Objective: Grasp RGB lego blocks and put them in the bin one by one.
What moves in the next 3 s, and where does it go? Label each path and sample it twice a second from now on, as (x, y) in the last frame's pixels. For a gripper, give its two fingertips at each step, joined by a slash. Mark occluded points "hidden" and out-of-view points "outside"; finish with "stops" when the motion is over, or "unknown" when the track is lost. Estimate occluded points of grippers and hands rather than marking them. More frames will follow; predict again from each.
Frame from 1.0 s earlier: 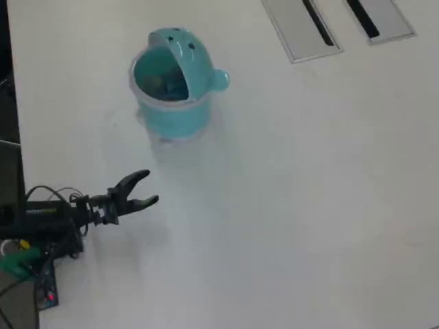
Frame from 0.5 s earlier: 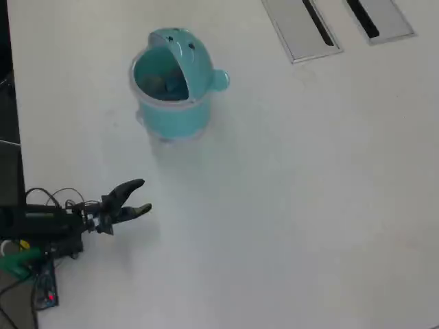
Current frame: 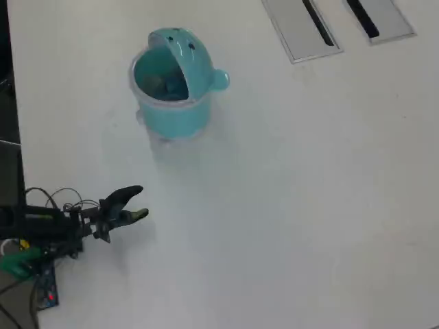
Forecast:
gripper: (144, 189)/(147, 205) (147, 198)/(145, 210) (145, 208)/(139, 220) (143, 211)/(135, 222) stops

